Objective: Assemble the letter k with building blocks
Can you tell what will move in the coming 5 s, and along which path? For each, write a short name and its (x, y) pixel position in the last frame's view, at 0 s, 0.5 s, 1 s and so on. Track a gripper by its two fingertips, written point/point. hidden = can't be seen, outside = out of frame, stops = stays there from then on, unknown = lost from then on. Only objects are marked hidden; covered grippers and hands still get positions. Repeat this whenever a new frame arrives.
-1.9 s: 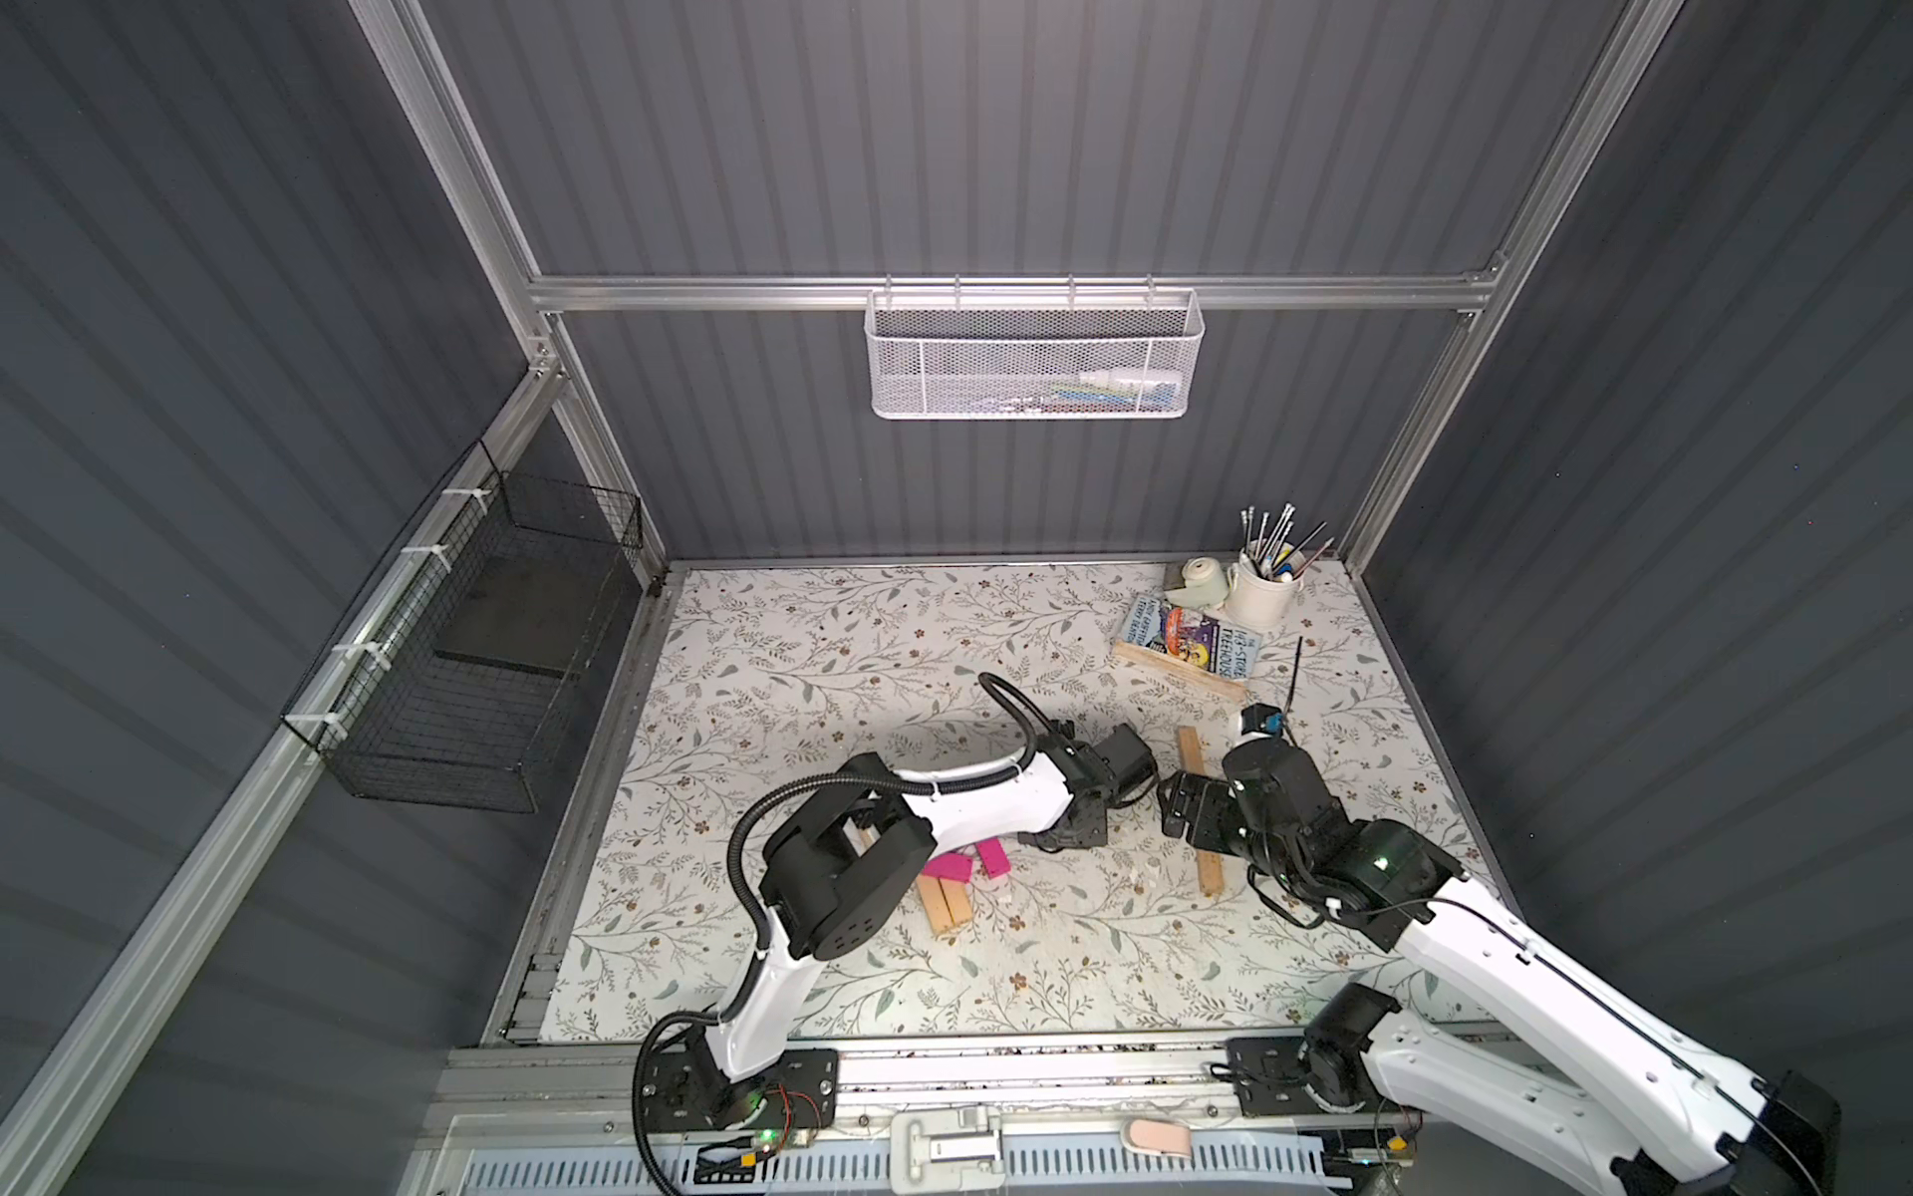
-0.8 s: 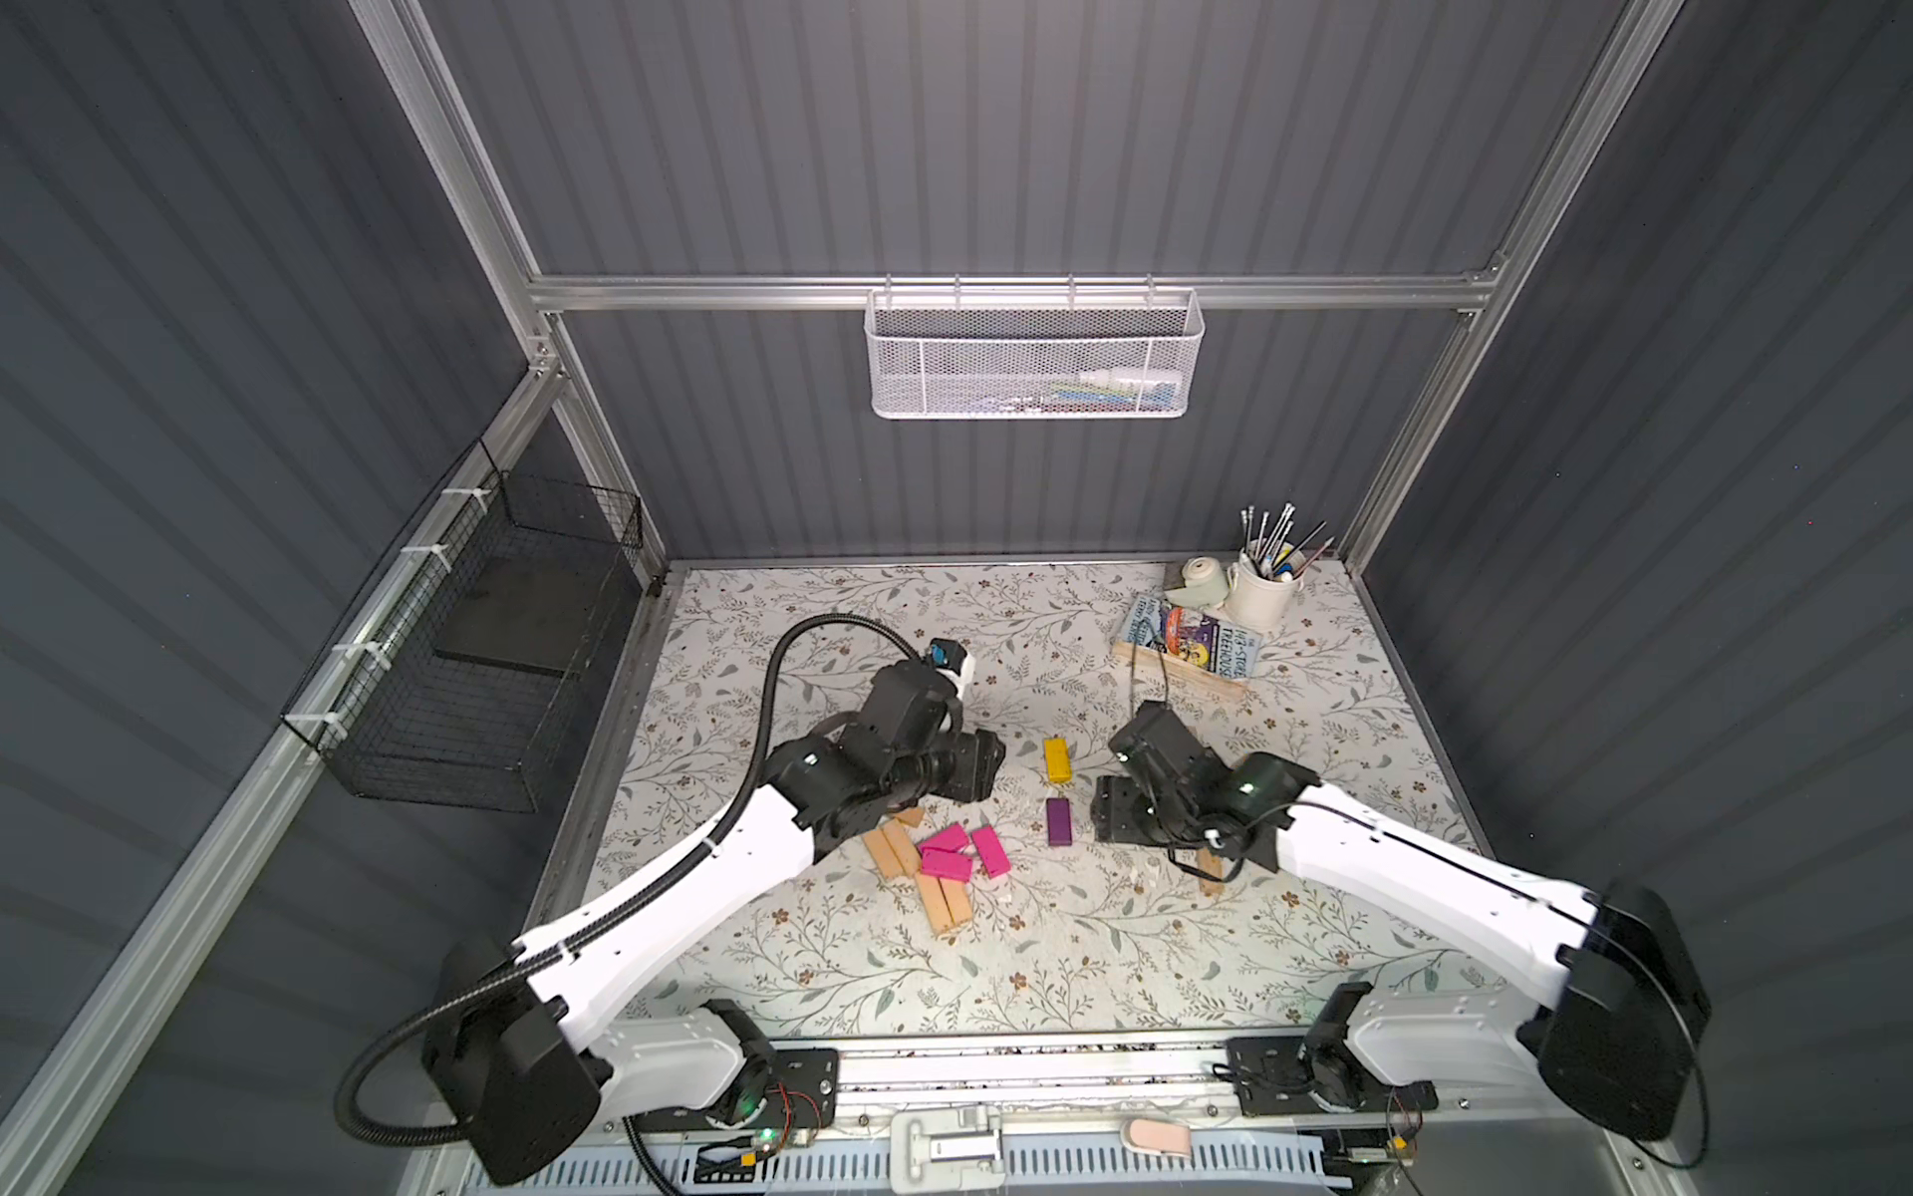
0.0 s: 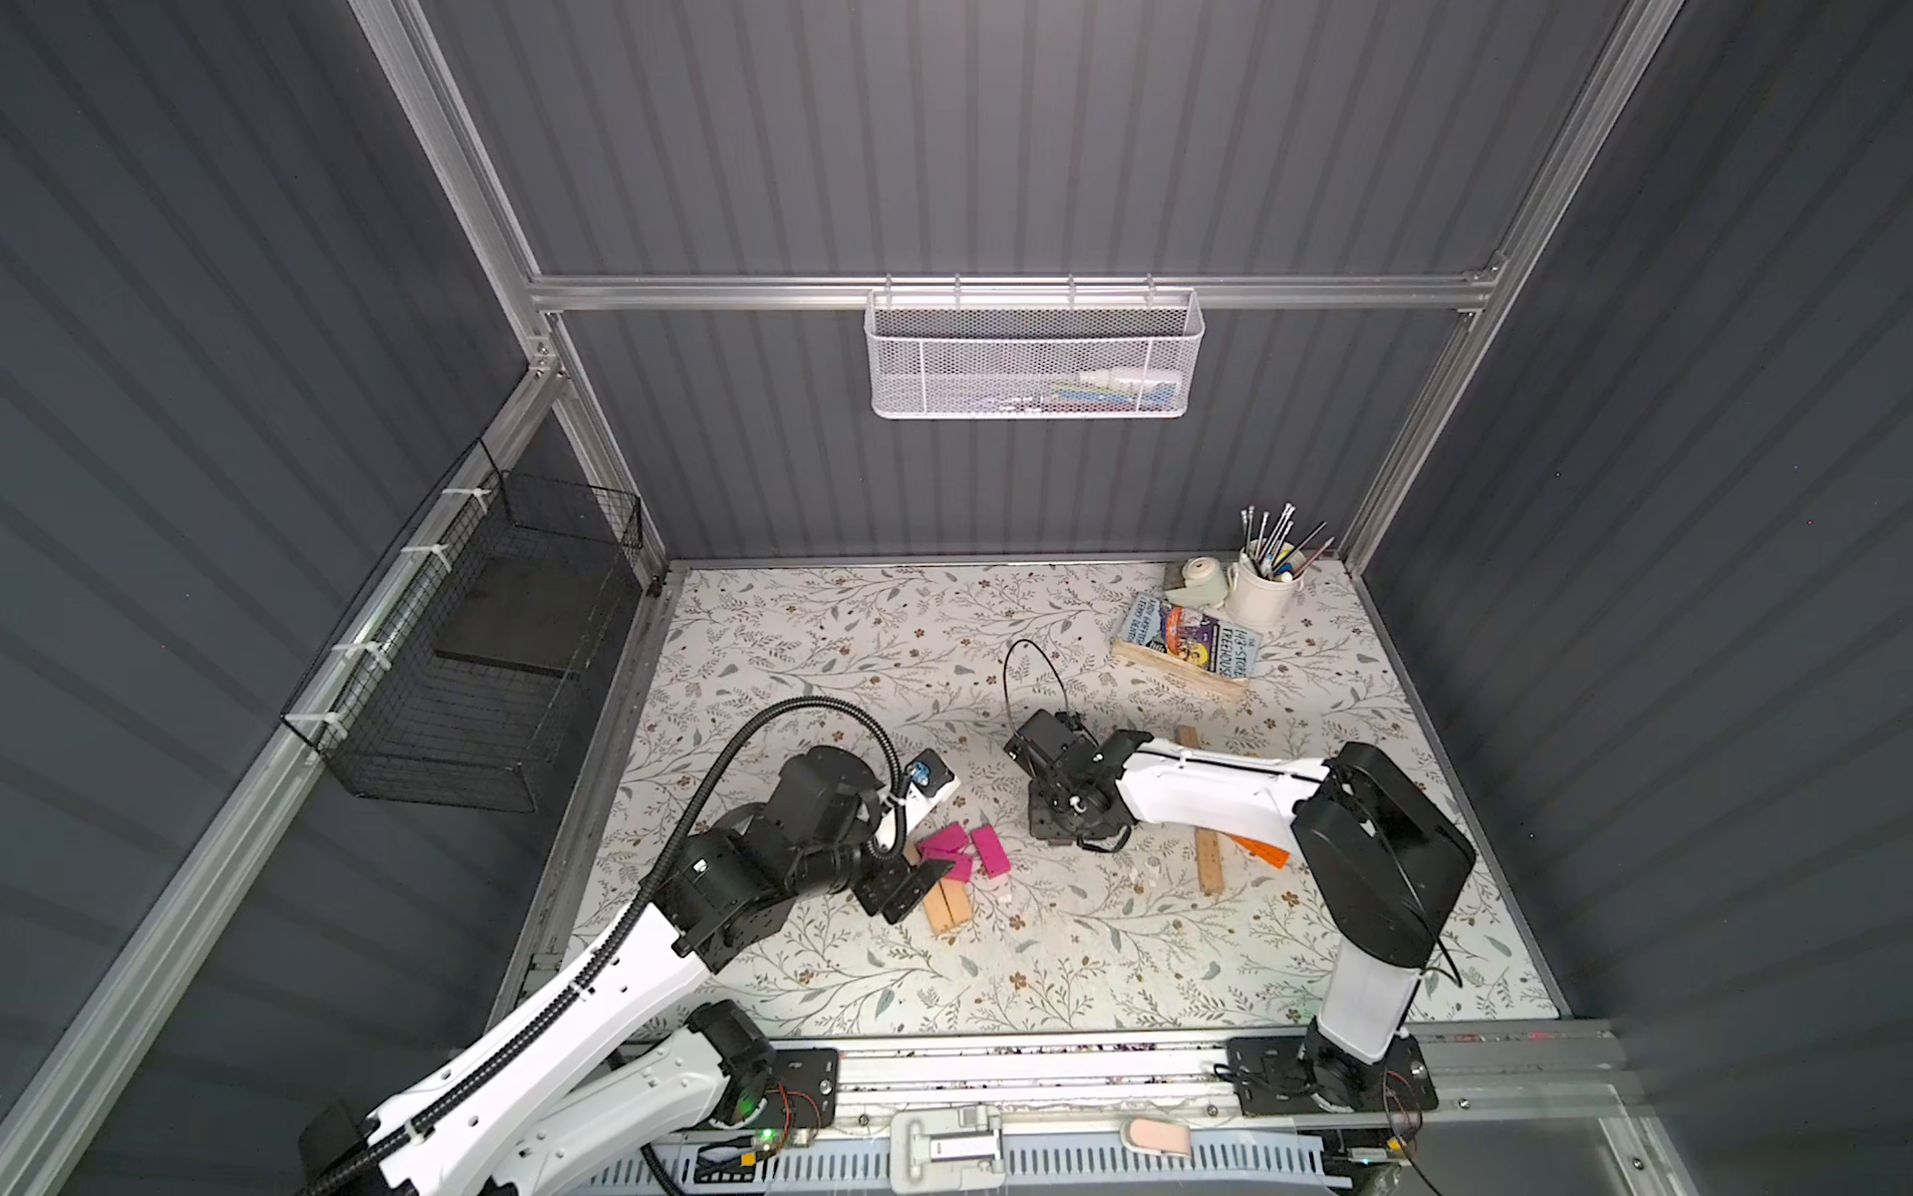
magenta block: (945, 864) (945, 864) (945, 864) (945, 864) (945, 864) (945, 864) (945, 864) (945, 864) (947, 865) (951, 867) (1058, 855)
left gripper: (900, 918)/(951, 870) (896, 931)/(956, 882) (894, 942)/(960, 891) (894, 942)/(960, 891) (894, 942)/(960, 891) (908, 925)/(953, 878) (922, 908)/(946, 865) (936, 891)/(939, 852) (940, 885)/(943, 852) (945, 879)/(948, 852) (1054, 874)/(1045, 845)
right gripper: (1040, 828)/(1076, 828) (1044, 820)/(1076, 820) (1046, 813)/(1076, 813) (1043, 810)/(1076, 810) (1043, 810)/(1076, 810) (1081, 845)/(1081, 826) (1119, 880)/(1086, 842) (1157, 915)/(1091, 858) (1155, 924)/(1084, 871) (1154, 927)/(1082, 876) (1189, 840)/(1167, 781)

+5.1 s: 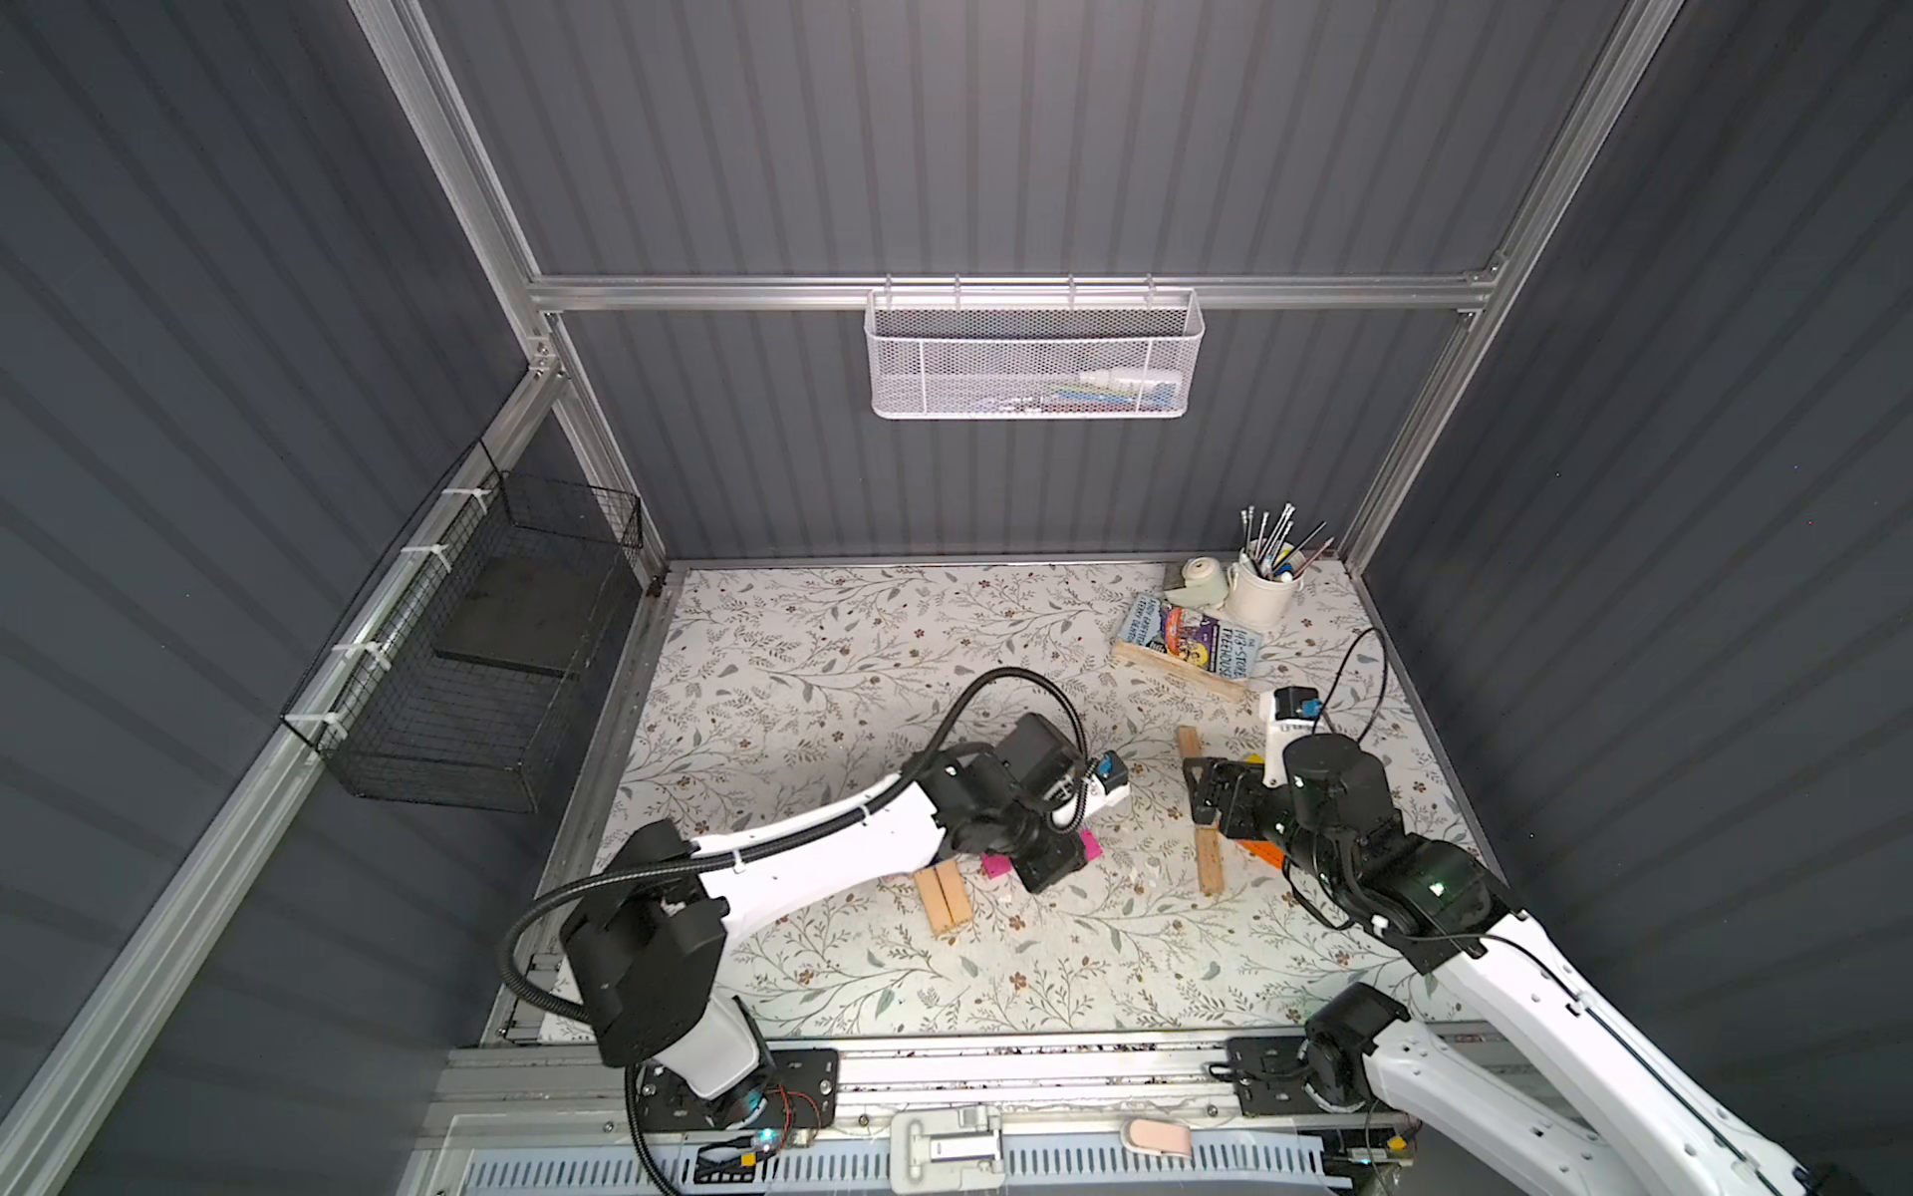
left gripper: (1076, 873)/(1064, 843) (1085, 893)/(1061, 869) (1065, 875)/(1050, 847) (964, 834)/(997, 789) (885, 925)/(953, 881) (872, 954)/(950, 912) stops
right gripper: (1196, 822)/(1184, 762) (1209, 829)/(1203, 774) (1196, 837)/(1190, 788) (1145, 856)/(1138, 817) (1087, 883)/(1068, 859) (1082, 885)/(1049, 874) (1082, 882)/(1046, 876) (1084, 876)/(1051, 874) stops

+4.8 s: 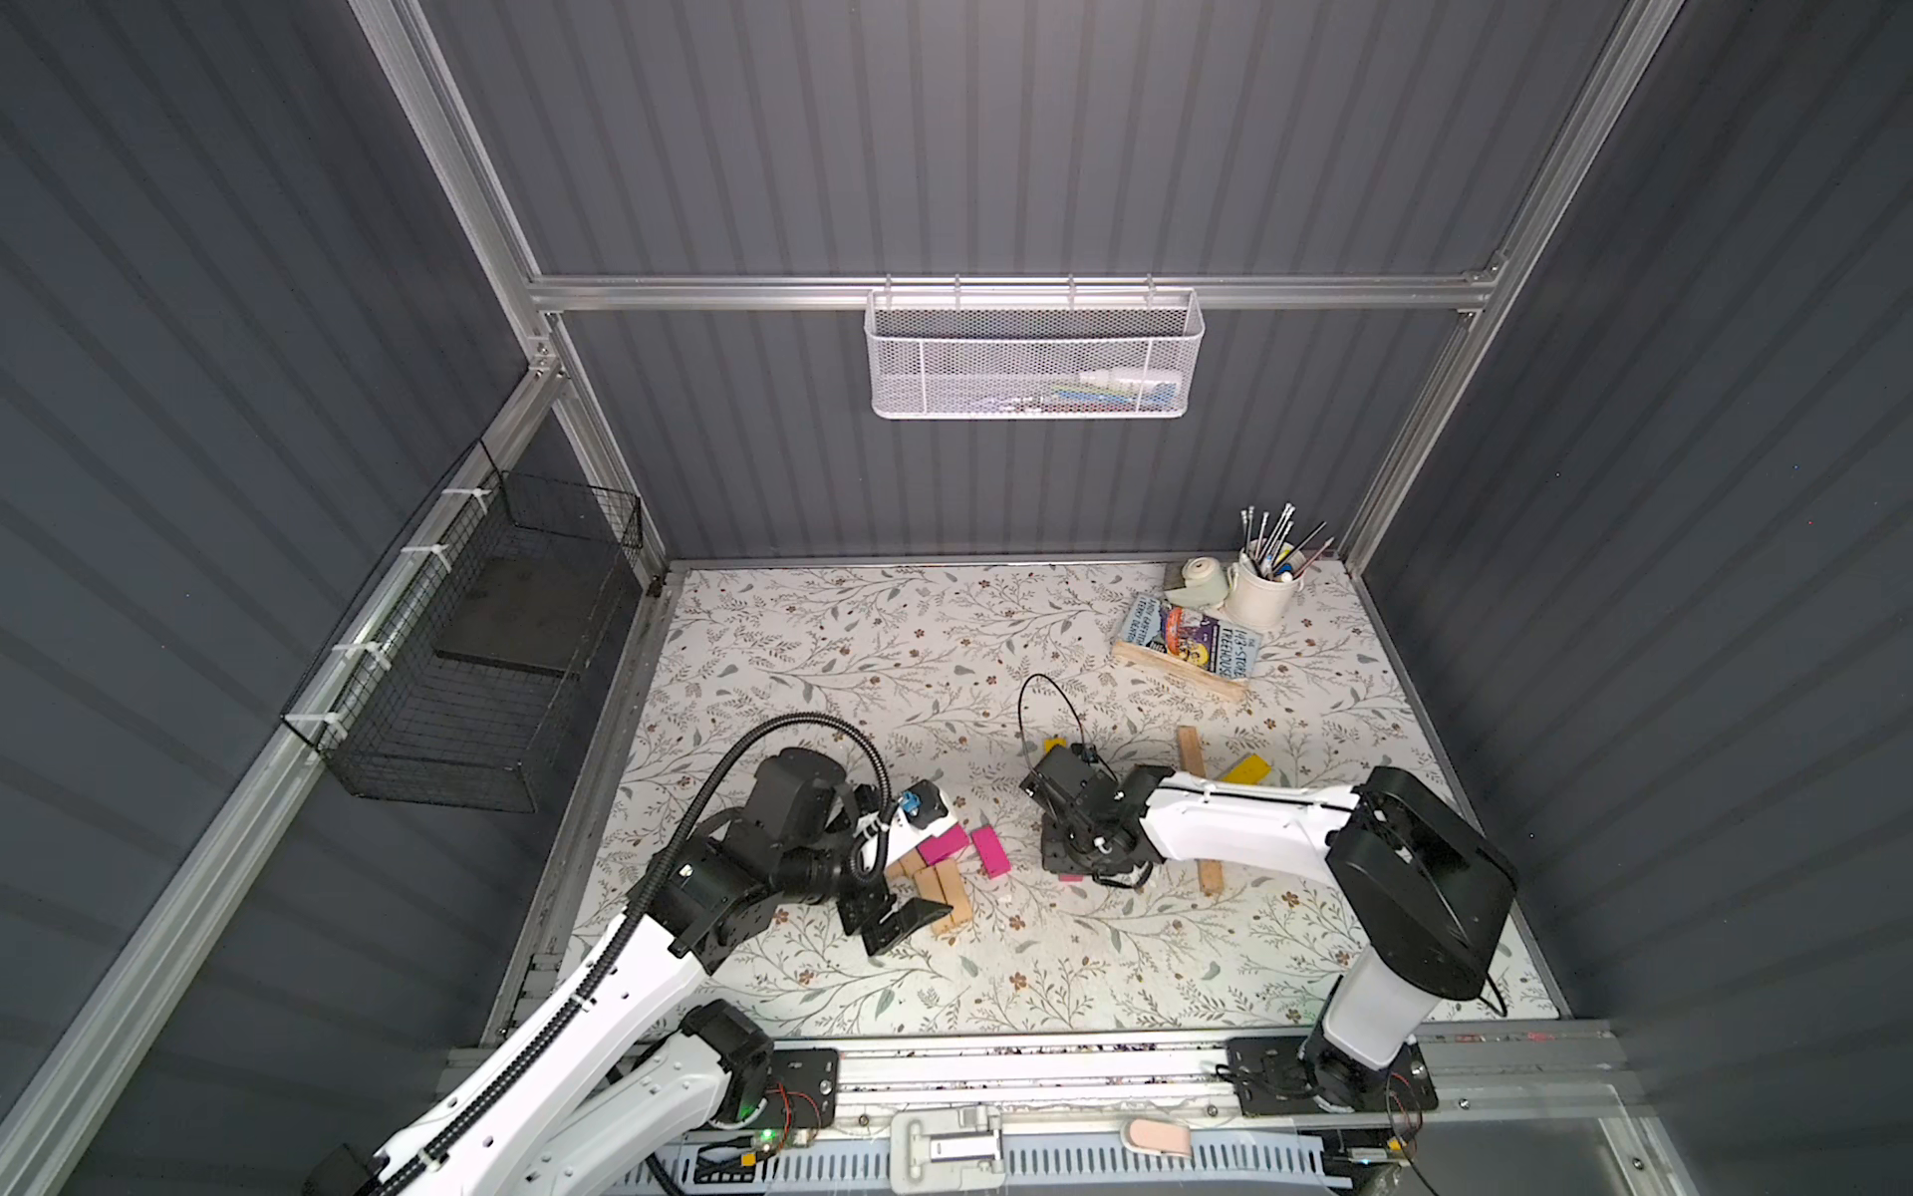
left gripper: (873, 954)/(951, 906) (873, 951)/(951, 906) (873, 951)/(951, 906) (895, 923)/(959, 879) (936, 872)/(976, 827) (951, 856)/(951, 824) (953, 855)/(934, 832) (961, 852)/(943, 831) (1017, 829)/(998, 807) (1072, 806)/(1052, 783) (1115, 785)/(1098, 759)
right gripper: (1082, 864)/(1049, 864) (1082, 861)/(1046, 861) (1082, 859)/(1046, 859) (1101, 851)/(1068, 832) (1135, 838)/(1110, 784) (1139, 851)/(1110, 786) (1135, 862)/(1101, 796) (1135, 863)/(1101, 798) (1155, 858)/(1130, 793) (1175, 853)/(1159, 788) (1191, 846)/(1184, 781)

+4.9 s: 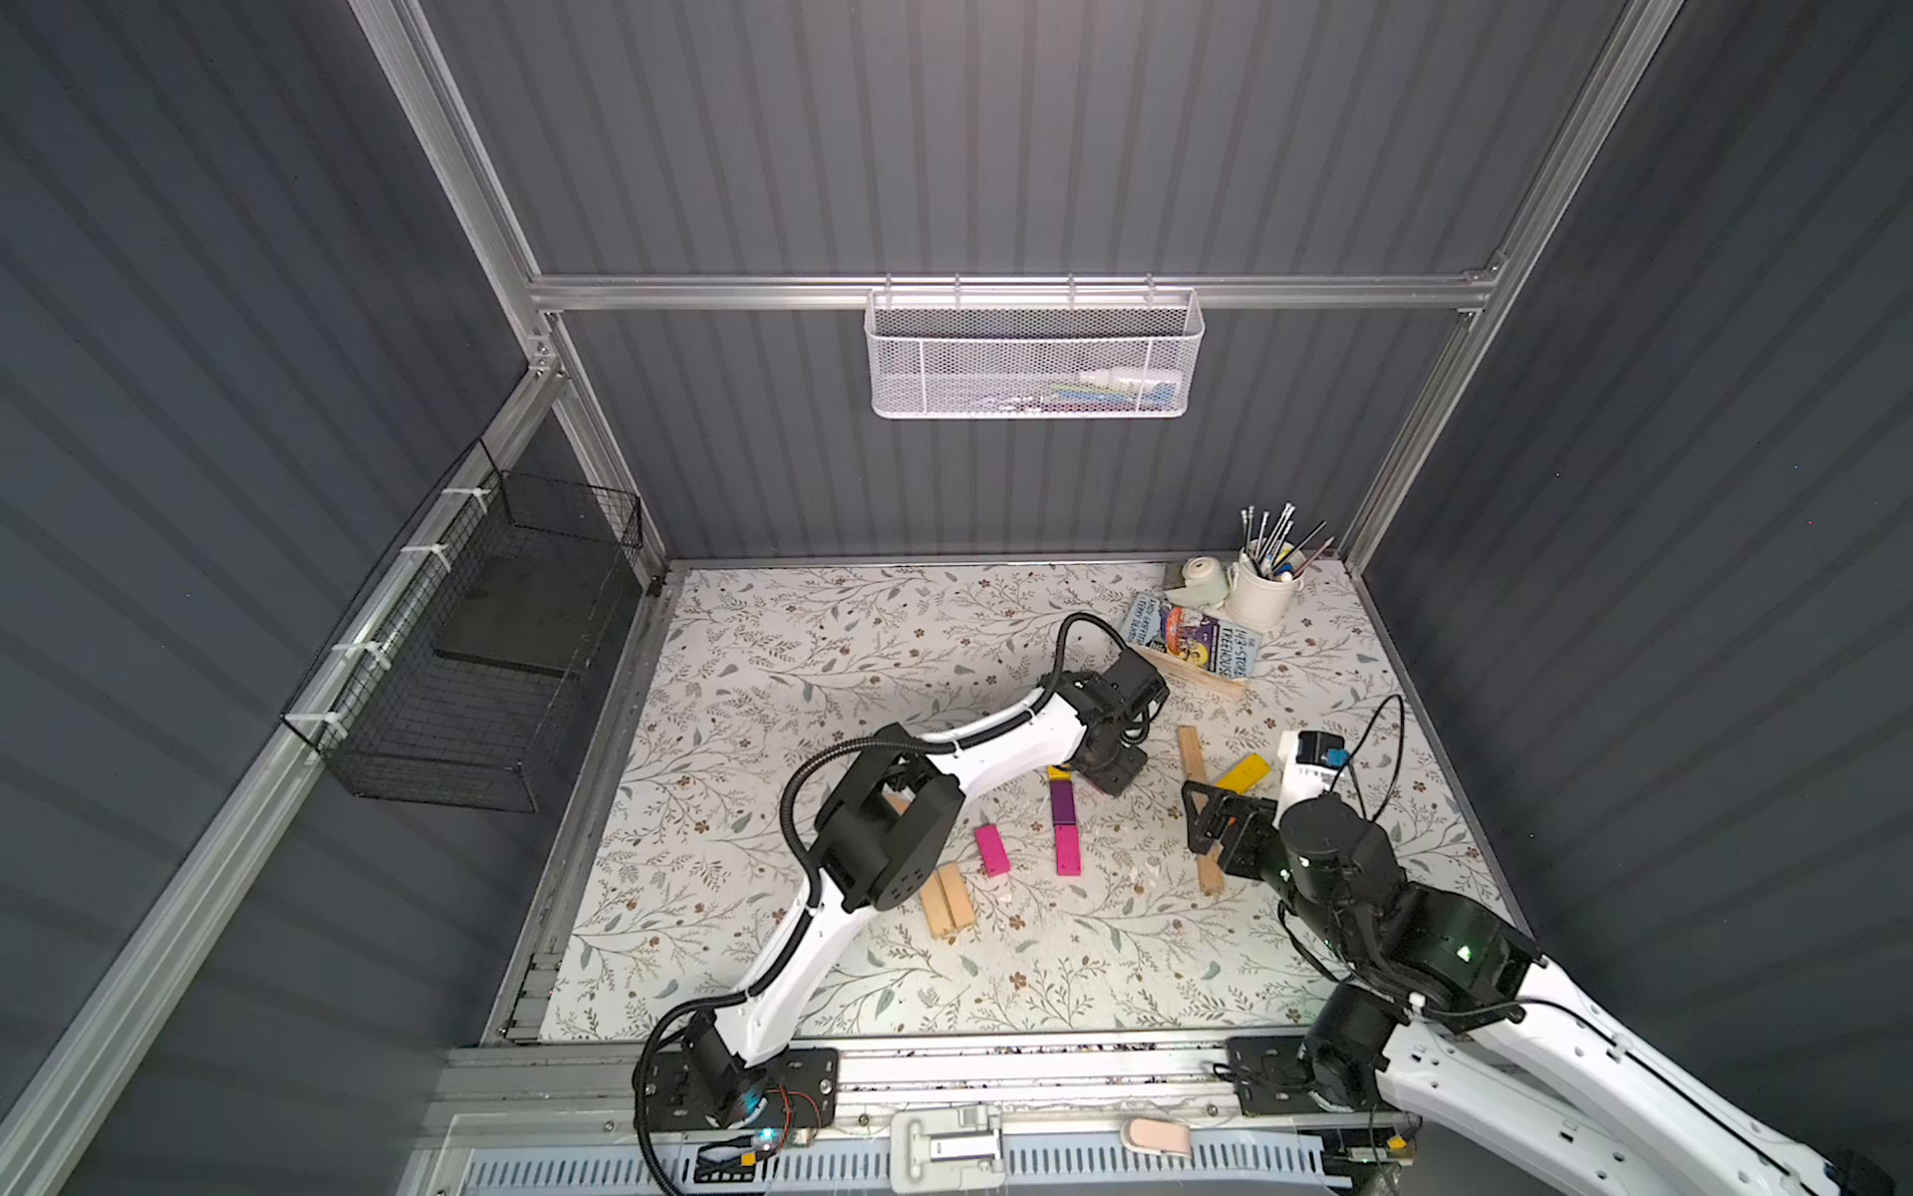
left gripper: (1121, 786)/(1100, 762) (1073, 773)/(1085, 734) (1025, 759)/(1070, 706) (931, 889)/(995, 843) (910, 934)/(978, 895) stops
right gripper: (1193, 849)/(1184, 783) (1181, 822)/(1182, 762) (1169, 795)/(1181, 742) (1131, 784)/(1113, 752) (1124, 783)/(1093, 754) (1119, 783)/(1088, 753) stops

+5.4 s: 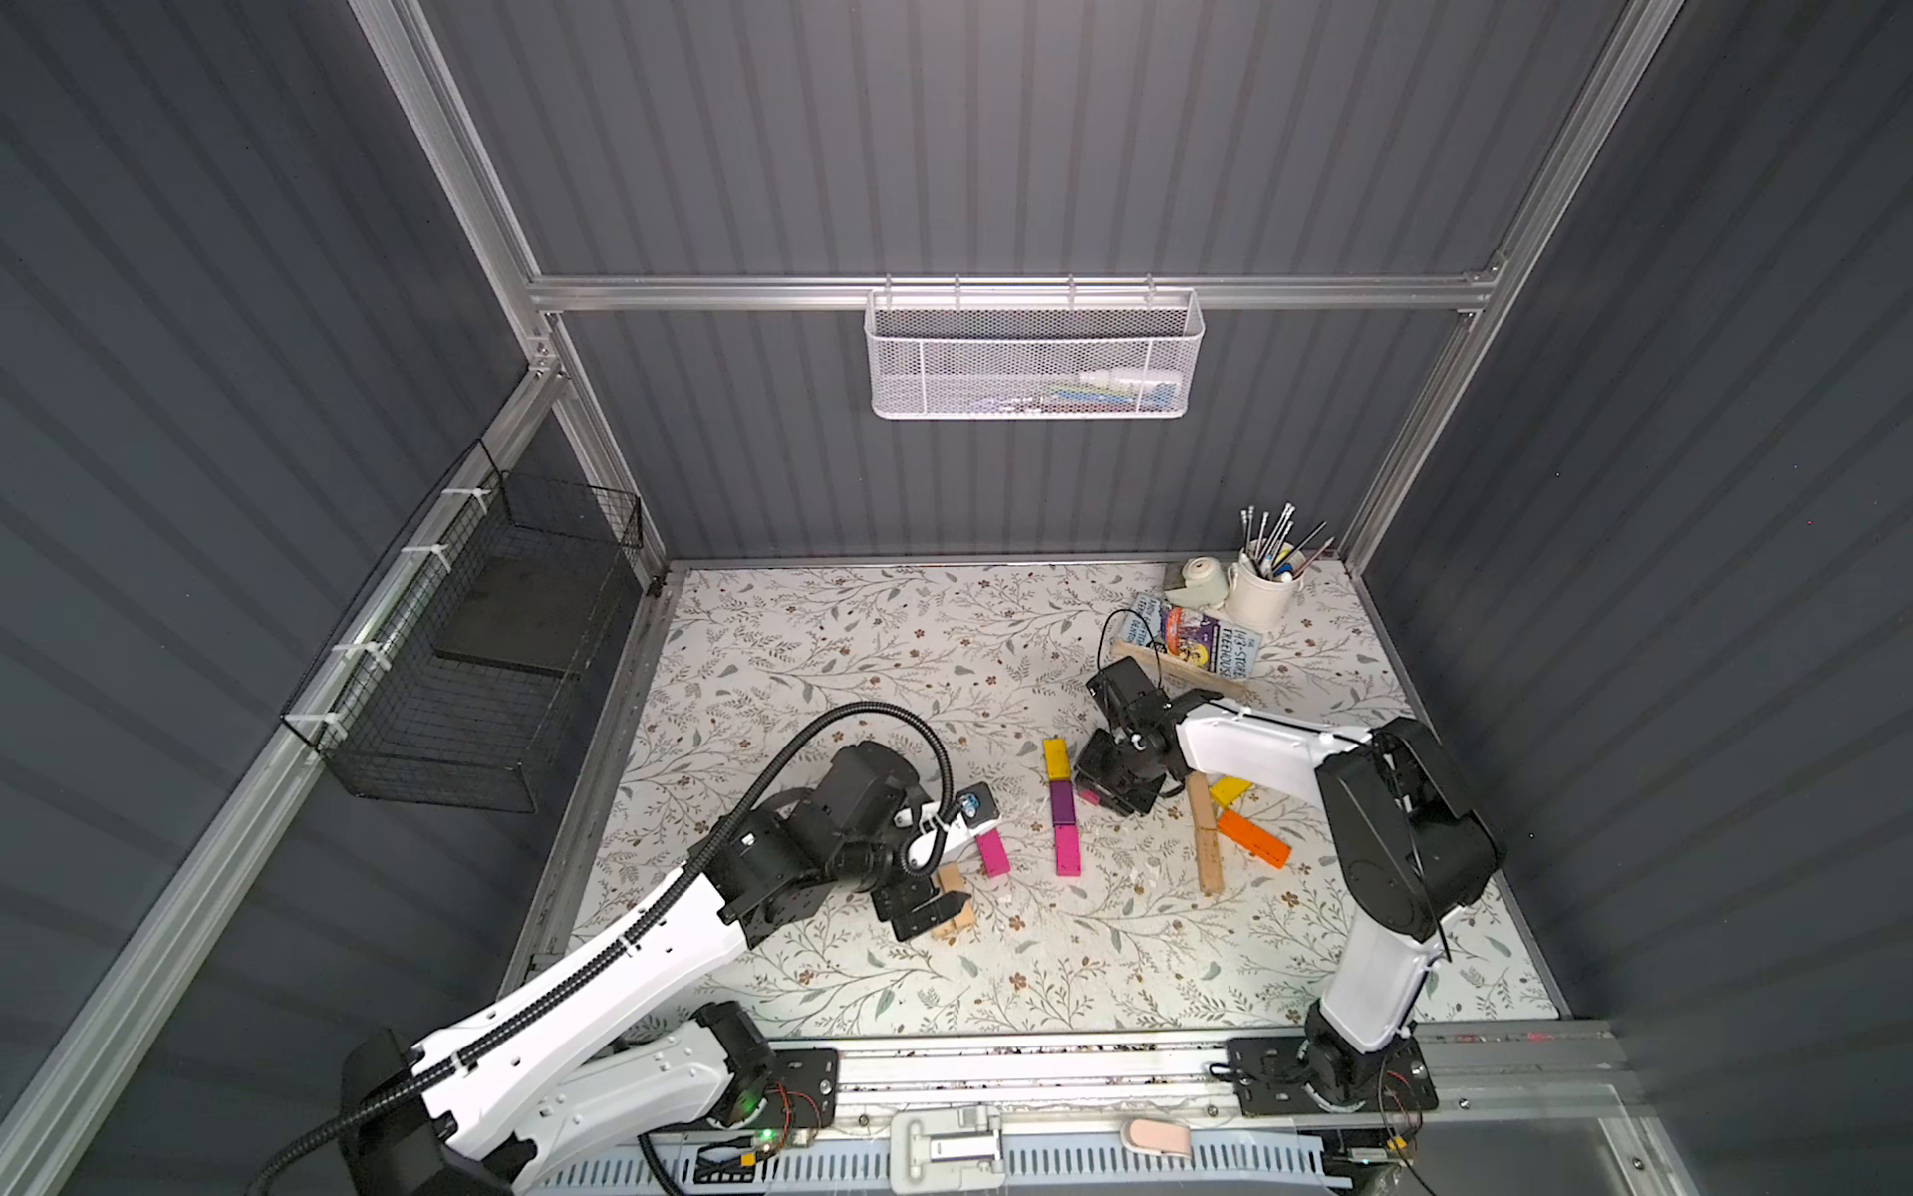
left gripper: (903, 939)/(968, 897) (903, 939)/(968, 897) (903, 939)/(968, 897) (903, 939)/(968, 897) (903, 937)/(968, 895) (897, 896)/(943, 847) (874, 874)/(901, 813) (863, 880)/(889, 815) (865, 888)/(896, 822) (867, 893)/(902, 827) (878, 902)/(927, 845)
right gripper: (1115, 804)/(1079, 771) (1118, 804)/(1082, 768) (1120, 802)/(1086, 767) (1119, 799)/(1086, 763) (1116, 798)/(1083, 762) (1066, 804)/(1048, 764) (1018, 832)/(995, 816) (1008, 850)/(975, 853) (1010, 851)/(977, 858) (1010, 852)/(977, 861) (1039, 854)/(1021, 853)

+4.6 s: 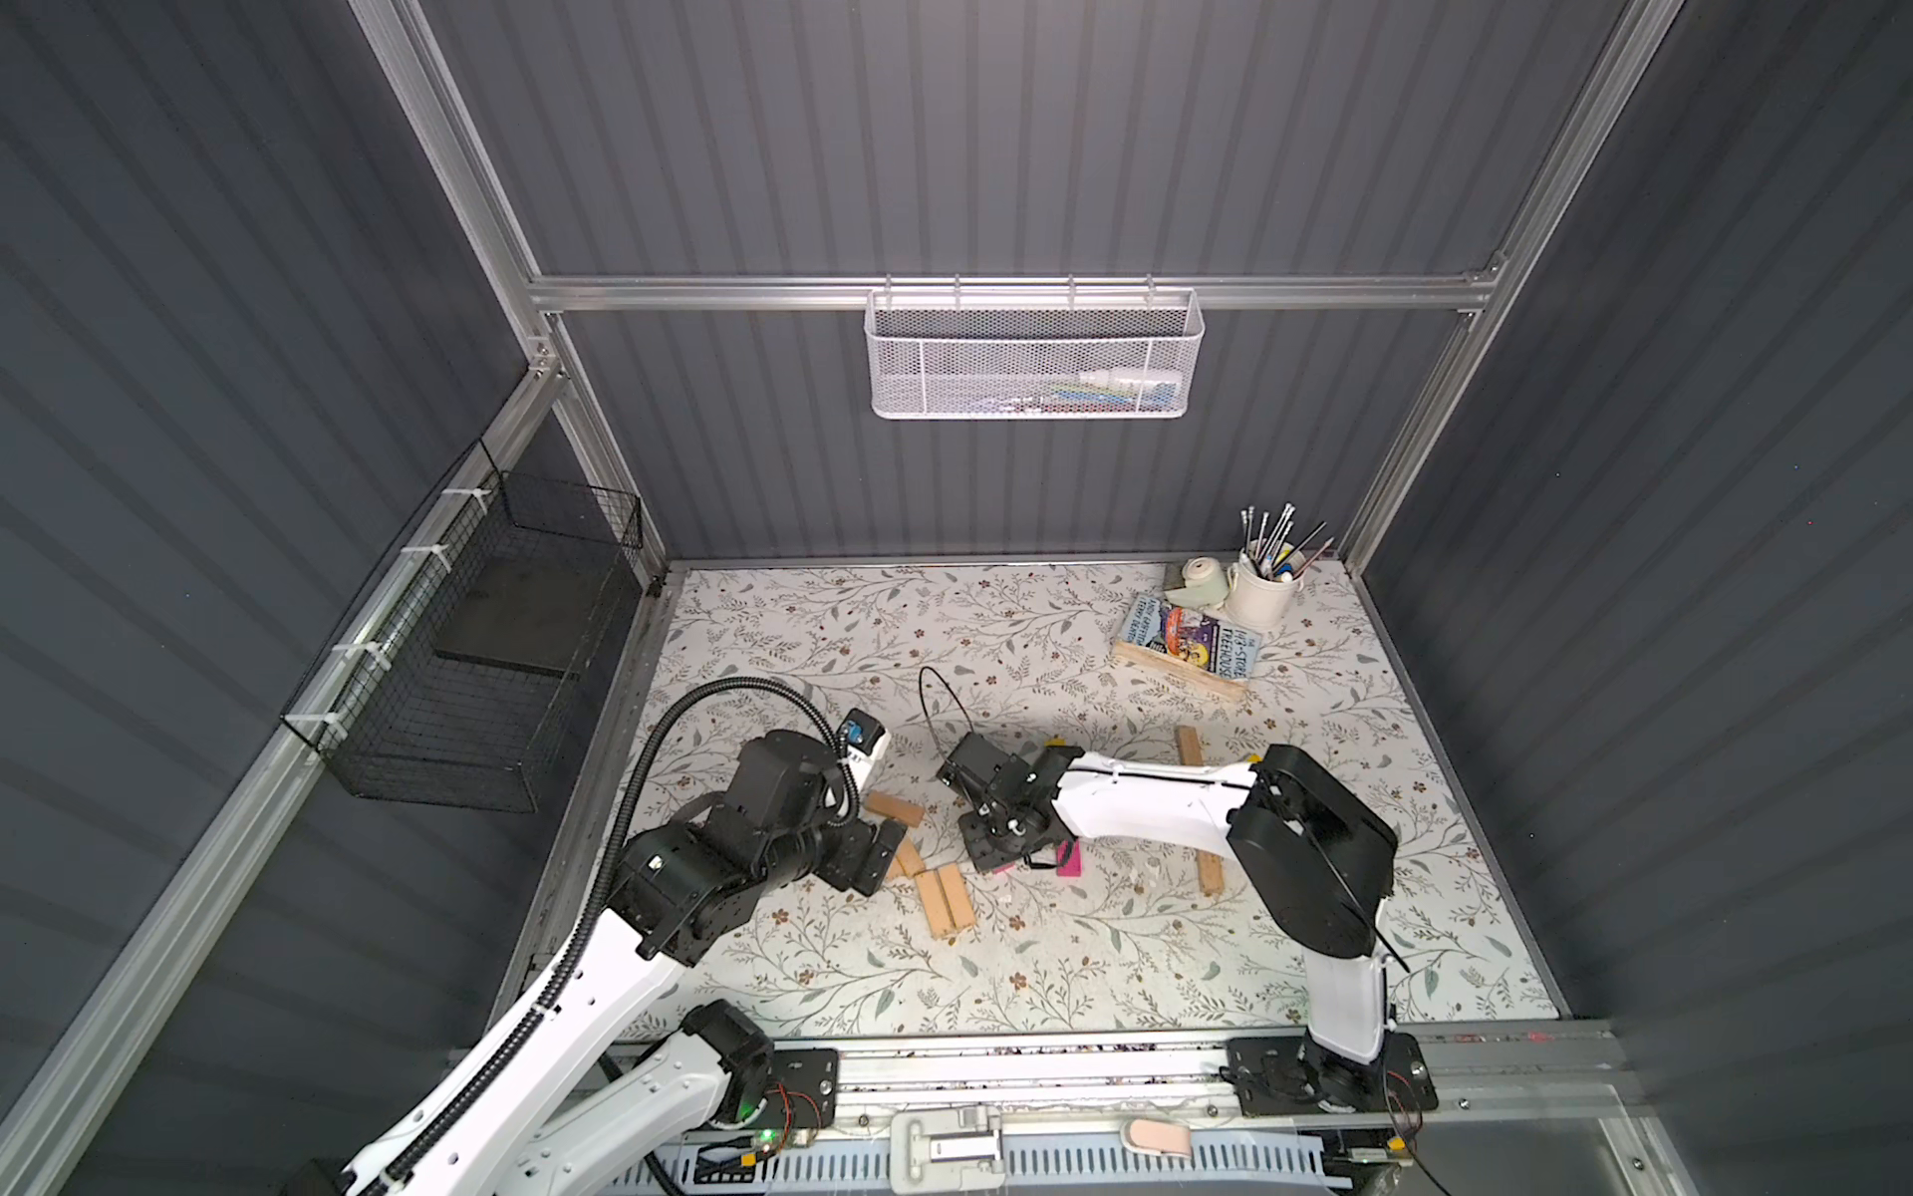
magenta block: (992, 852) (1037, 850) (1082, 848) (1118, 846) (1115, 846) (1115, 846) (1112, 841) (1109, 836) (1108, 832) stops
left gripper: (867, 894)/(903, 828) (881, 904)/(933, 850) (895, 913)/(962, 871) (904, 922)/(985, 888) (898, 926)/(981, 890) (892, 932)/(978, 896) stops
right gripper: (1010, 852)/(977, 861) (1047, 854)/(1032, 852) (1083, 856)/(1086, 842) (1109, 857)/(1128, 833) (1142, 872)/(1124, 836) (1153, 898)/(1119, 871) (1150, 888)/(1116, 865) (1148, 875)/(1115, 854) (1148, 871)/(1115, 849) (1147, 865)/(1113, 841) (1143, 858)/(1107, 834)

